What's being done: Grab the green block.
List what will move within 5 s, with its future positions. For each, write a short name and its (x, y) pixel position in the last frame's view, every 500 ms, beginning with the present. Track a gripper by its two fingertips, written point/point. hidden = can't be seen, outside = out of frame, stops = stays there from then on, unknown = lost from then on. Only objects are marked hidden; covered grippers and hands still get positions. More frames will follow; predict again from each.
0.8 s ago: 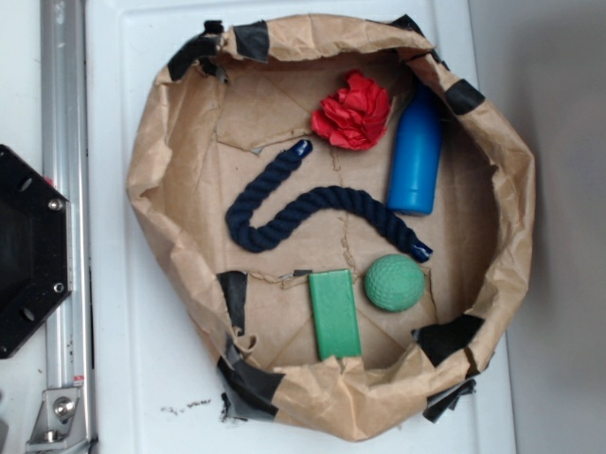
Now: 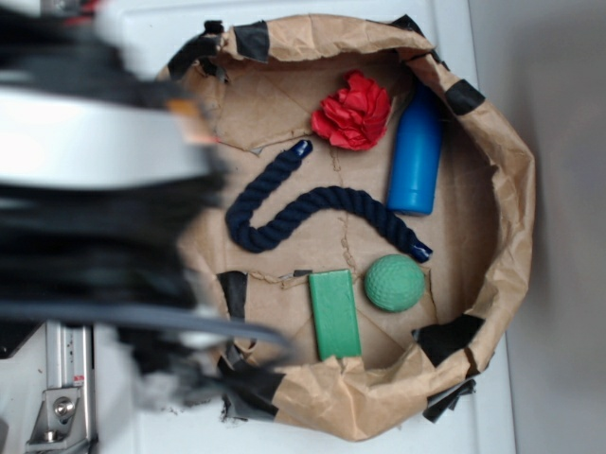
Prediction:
green block: (335, 316) (335, 316) (335, 316) hidden hidden hidden hidden hidden (333, 297) hidden hidden
green dimpled ball: (394, 283) (394, 283) (394, 283) (394, 283) (394, 283) (394, 283) (394, 283) (395, 281) (393, 284) (386, 296) (381, 307)
robot gripper: (123, 175)/(118, 270) (206, 177)/(204, 270) (289, 180)/(289, 270) (285, 225)/(311, 293) (281, 270)/(332, 317) (288, 291)/(347, 323) (308, 303)/(365, 320) (315, 304)/(363, 315) (309, 295)/(360, 308) (319, 243)/(378, 262) (331, 194)/(398, 218)

